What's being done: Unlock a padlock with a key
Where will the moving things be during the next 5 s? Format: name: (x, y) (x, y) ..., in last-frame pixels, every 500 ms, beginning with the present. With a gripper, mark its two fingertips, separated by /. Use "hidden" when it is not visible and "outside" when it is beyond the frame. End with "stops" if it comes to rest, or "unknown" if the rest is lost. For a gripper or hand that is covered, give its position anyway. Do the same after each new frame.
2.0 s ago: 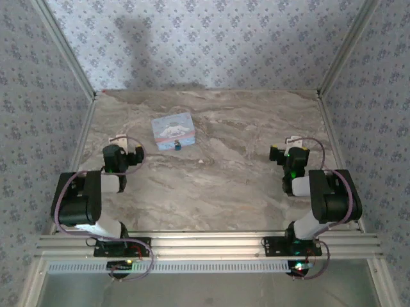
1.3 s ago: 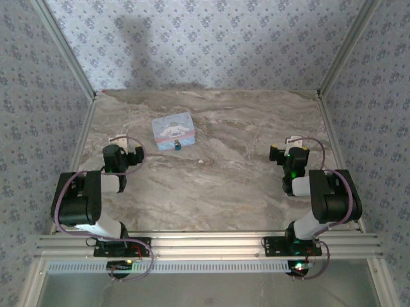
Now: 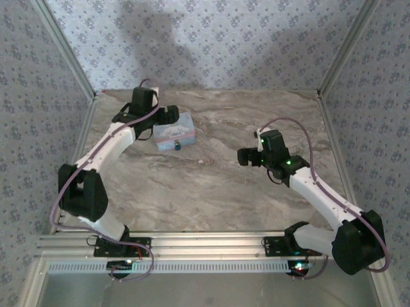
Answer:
light blue tin box: (174, 132) (174, 132) (174, 132) (186, 133) (197, 134) (200, 135) stops
small blue padlock: (177, 146) (177, 146) (178, 146) (188, 149) (195, 151) stops
robot's left gripper: (154, 113)/(174, 111) (179, 119)/(197, 120) (188, 125)/(205, 127) (200, 130)/(217, 133) (211, 134)/(228, 137) (213, 129)/(231, 132) (199, 128)/(218, 131) (189, 134)/(209, 137) (187, 136)/(207, 139) stops
robot's right gripper: (242, 152)/(265, 149) (243, 160)/(266, 157) (244, 165)/(266, 162) (245, 167)/(266, 165) (242, 178)/(257, 177) (242, 180)/(252, 179) (243, 181)/(250, 180) (240, 181)/(247, 180) stops

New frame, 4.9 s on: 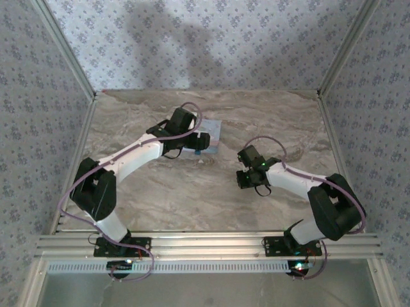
small silver key: hidden hidden hidden hidden hidden (234, 151) (232, 151) (230, 149) (227, 149) stops
robot's left gripper: (185, 136)/(206, 138) (185, 136)/(205, 139) (184, 138)/(205, 140) (184, 138)/(204, 140) (200, 141)/(215, 138) (224, 142)/(234, 140) (233, 143)/(237, 142) (234, 142)/(234, 142) (228, 137)/(228, 137) stops
robot's right gripper: (241, 180)/(245, 179) (237, 182)/(244, 180) (239, 181)/(243, 180) (243, 180)/(243, 180) (241, 160)/(241, 160) (236, 151)/(236, 151) (235, 150)/(235, 150) (238, 147)/(241, 147) (232, 150)/(237, 149) (225, 147)/(229, 146) (226, 146)/(227, 146)

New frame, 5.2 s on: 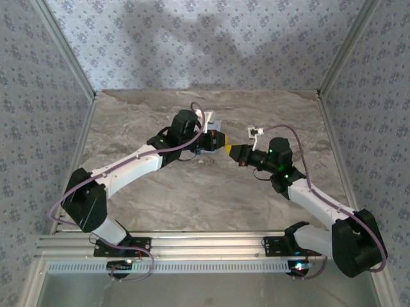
light blue tin box: (201, 136) (201, 136) (201, 136) (201, 136) (208, 139) (212, 144) stops
small blue padlock: (197, 150) (197, 150) (197, 150) (197, 150) (202, 154) (203, 158) (204, 159) (204, 160) (204, 160) (204, 160) hidden
small silver key: (225, 146) (236, 152) (247, 160) hidden hidden hidden hidden (218, 150) (216, 147) stops
robot's left gripper: (227, 137)/(228, 137) (202, 129)/(214, 129) (204, 131)/(217, 132) (211, 138)/(224, 141) (215, 144)/(228, 148) (217, 152)/(231, 158) (182, 148)/(198, 149) (188, 154)/(200, 156) (195, 159)/(205, 162) (197, 158)/(207, 162) (203, 157)/(211, 161)
robot's right gripper: (226, 146)/(226, 146) (236, 152)/(236, 152) (249, 163)/(250, 163) (253, 167)/(253, 167) (259, 167)/(259, 167) (253, 168)/(253, 168) (231, 159)/(231, 159) (219, 147)/(219, 147) stops

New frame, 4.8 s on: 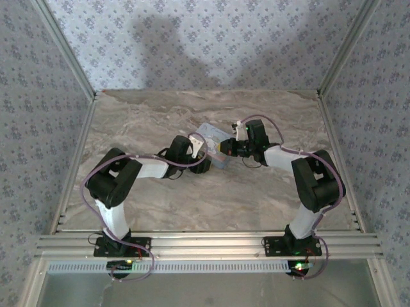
small silver key: (216, 146) (216, 146) (216, 146) (221, 141) (225, 167) (224, 171) (222, 168) (220, 166) (219, 165) stops
robot's left gripper: (201, 157)/(211, 161) (203, 157)/(210, 160) (205, 157)/(210, 159) (208, 160)/(211, 161) (210, 160)/(214, 160) (213, 159)/(216, 159) stops
robot's right gripper: (218, 146)/(218, 146) (218, 146)/(218, 146) (218, 146)/(218, 146) (224, 142)/(224, 142) (226, 171)/(227, 171) (225, 173)/(225, 173) (224, 171)/(224, 171) (222, 168)/(223, 168) (222, 166)/(222, 166) stops

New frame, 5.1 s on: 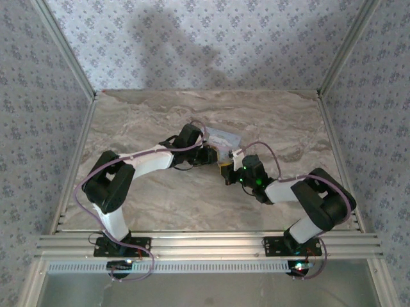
robot's left gripper: (215, 158)/(218, 157) (216, 157)/(219, 157) (216, 157)/(219, 156) (215, 157)/(218, 156) (216, 156)/(219, 155) (216, 156)/(219, 155) (216, 156)/(219, 155) (217, 156)/(220, 155) (218, 156)/(221, 155) (213, 162)/(220, 160) (201, 162)/(210, 157)

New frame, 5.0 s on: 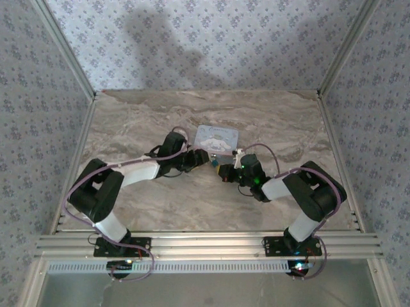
robot's left gripper: (201, 162)/(210, 157) (209, 167)/(216, 161) (212, 166)/(216, 160) (215, 163)/(218, 159) (217, 161)/(218, 159) stops
robot's right gripper: (218, 167)/(218, 167) (216, 167)/(217, 167) (216, 167)/(216, 167) (215, 166)/(215, 166) (217, 165)/(219, 166) (226, 162)/(234, 164) (216, 170)/(235, 155) (221, 178)/(228, 162) (222, 173)/(226, 162) (221, 169)/(223, 163) (221, 164)/(221, 164)

